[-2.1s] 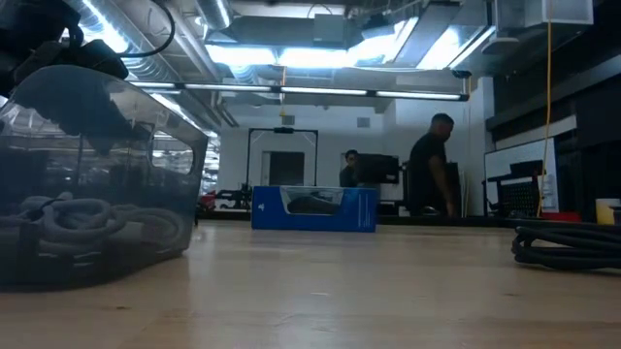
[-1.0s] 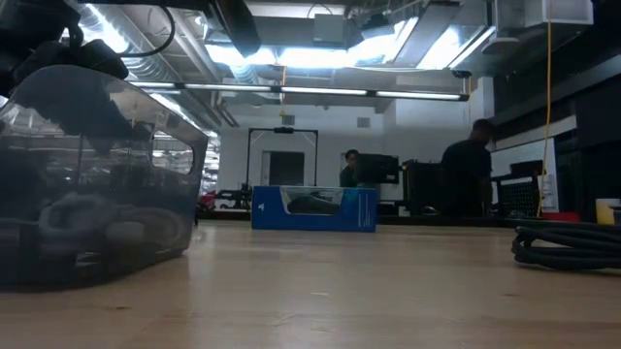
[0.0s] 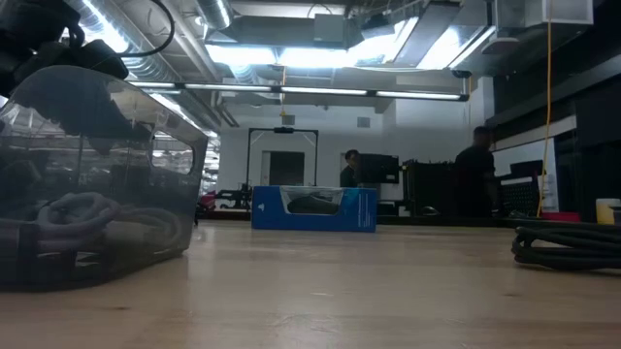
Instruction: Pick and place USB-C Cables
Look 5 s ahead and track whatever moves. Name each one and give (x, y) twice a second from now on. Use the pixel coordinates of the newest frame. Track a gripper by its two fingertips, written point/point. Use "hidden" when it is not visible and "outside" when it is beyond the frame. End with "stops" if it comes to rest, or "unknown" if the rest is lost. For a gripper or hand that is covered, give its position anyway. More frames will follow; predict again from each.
black coiled cable: (576, 248) (576, 248) (576, 248) (576, 248) (576, 248) (577, 249) (577, 250) (599, 255) (577, 251) (556, 248) (551, 247)
robot's right gripper: outside outside/(517, 10) (546, 123)/(555, 124) outside outside outside outside outside outside (552, 245)/(552, 245) (481, 210)/(484, 210)

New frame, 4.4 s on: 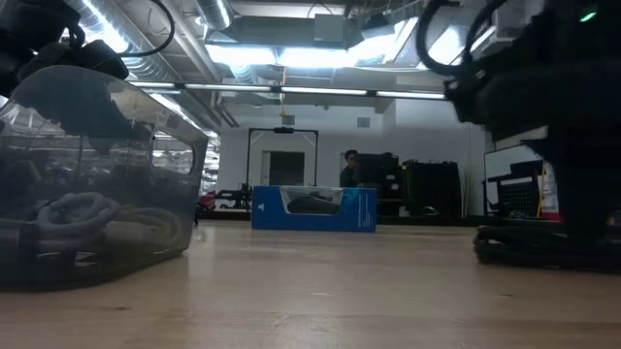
black coiled cable: (557, 248) (552, 247) (547, 246) (543, 244) (534, 234) (314, 71) (168, 47) (53, 68) (70, 186) stops
robot's left gripper: (152, 141)/(152, 141) (152, 141)/(152, 141) (152, 142)/(152, 141) (152, 141)/(152, 141) (152, 142)/(152, 141) (152, 142)/(152, 141) (153, 141)/(152, 140) (153, 141)/(152, 140) (153, 141)/(152, 140) (155, 141)/(154, 140) (172, 137)/(172, 137)
robot's right gripper: (582, 277)/(582, 277) (491, 211)/(494, 211) (480, 219)/(488, 216) (492, 267)/(510, 257) (507, 283)/(511, 282) (266, 54)/(271, 58) outside (25, 10)/(56, 36) (9, 4)/(55, 43) (150, 72)/(174, 82) (332, 88)/(347, 84)

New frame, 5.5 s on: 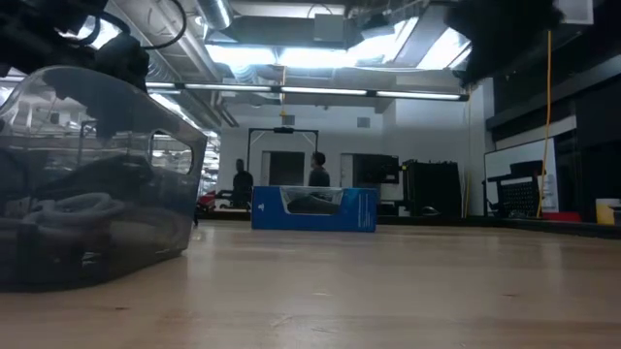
black coiled cable: hidden hidden hidden hidden hidden hidden hidden hidden hidden (173, 157) (196, 78)
robot's left gripper: (179, 132)/(179, 132) (183, 129)/(183, 129) (184, 146)/(185, 146) (183, 157)/(183, 156) (182, 156)/(183, 155) (179, 164)/(179, 163) (167, 174)/(168, 174) (159, 186)/(168, 186) (137, 219)/(149, 221) (141, 216)/(144, 218) (190, 102)/(190, 98)
robot's right gripper: (470, 91)/(480, 87) (474, 135)/(474, 140) (488, 93)/(487, 93) (500, 141)/(500, 141) (507, 128)/(506, 128) (507, 127)/(505, 128) (507, 128)/(505, 128) (508, 127)/(506, 128) (520, 128)/(518, 128) stops

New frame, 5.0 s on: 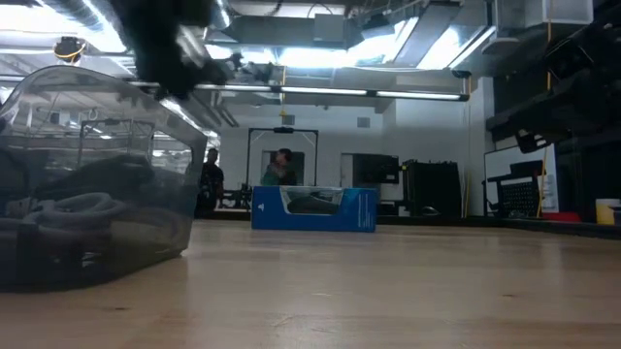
black coiled cable: (196, 78) (143, 60) (85, 139) stops
robot's left gripper: (190, 102)/(190, 98) (57, 88)/(42, 79) (6, 126)/outside outside (19, 59)/outside (193, 64)/(181, 48) (193, 122)/(189, 111) (174, 128)/(165, 116) (166, 126)/(157, 115) stops
robot's right gripper: (520, 129)/(518, 130) (520, 129)/(518, 130) (521, 129)/(519, 130) (521, 129)/(519, 130) (521, 87)/(519, 89) (519, 100)/(516, 101) (515, 88)/(512, 89) (515, 104)/(513, 105) (502, 98)/(501, 100) (512, 83)/(510, 84) (516, 86)/(515, 87)

